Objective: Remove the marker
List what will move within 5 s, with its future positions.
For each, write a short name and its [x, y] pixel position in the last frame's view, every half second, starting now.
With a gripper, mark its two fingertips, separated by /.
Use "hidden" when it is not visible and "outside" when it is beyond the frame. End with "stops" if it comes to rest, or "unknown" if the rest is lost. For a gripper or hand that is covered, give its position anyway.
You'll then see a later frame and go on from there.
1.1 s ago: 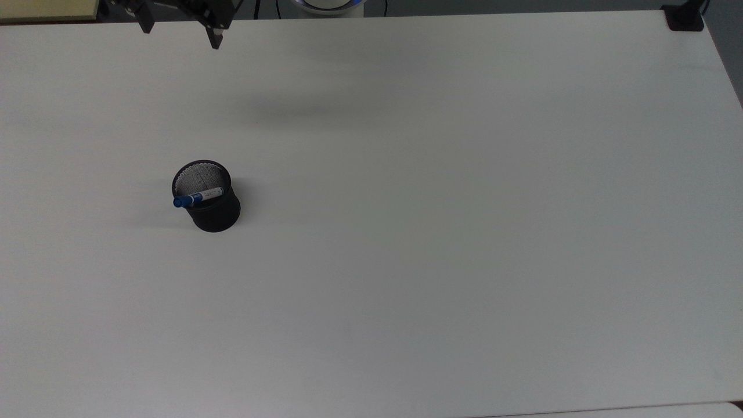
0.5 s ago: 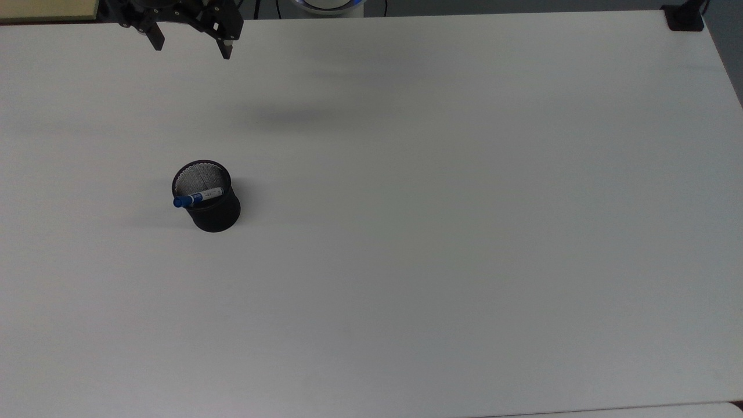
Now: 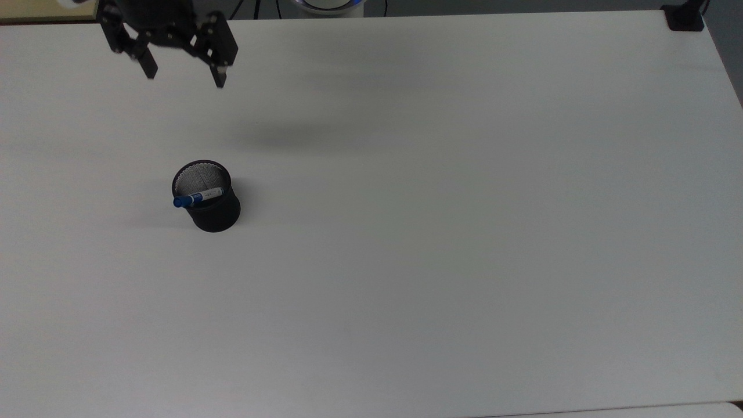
blue and white marker: [199, 197] [199, 197] [199, 197] [199, 197] [197, 198] [186, 192] [176, 163] [224, 88] [329, 80] [341, 125] [337, 155]
gripper: [157, 74]/[219, 82] [153, 167]/[211, 177] [159, 210]/[208, 220] [159, 210]/[193, 216] [170, 204]/[194, 208] [174, 204]/[184, 206] [141, 162]/[153, 164] [197, 81]/[210, 81] [322, 94]/[333, 92] [341, 147]/[351, 145] [330, 164]/[342, 162]

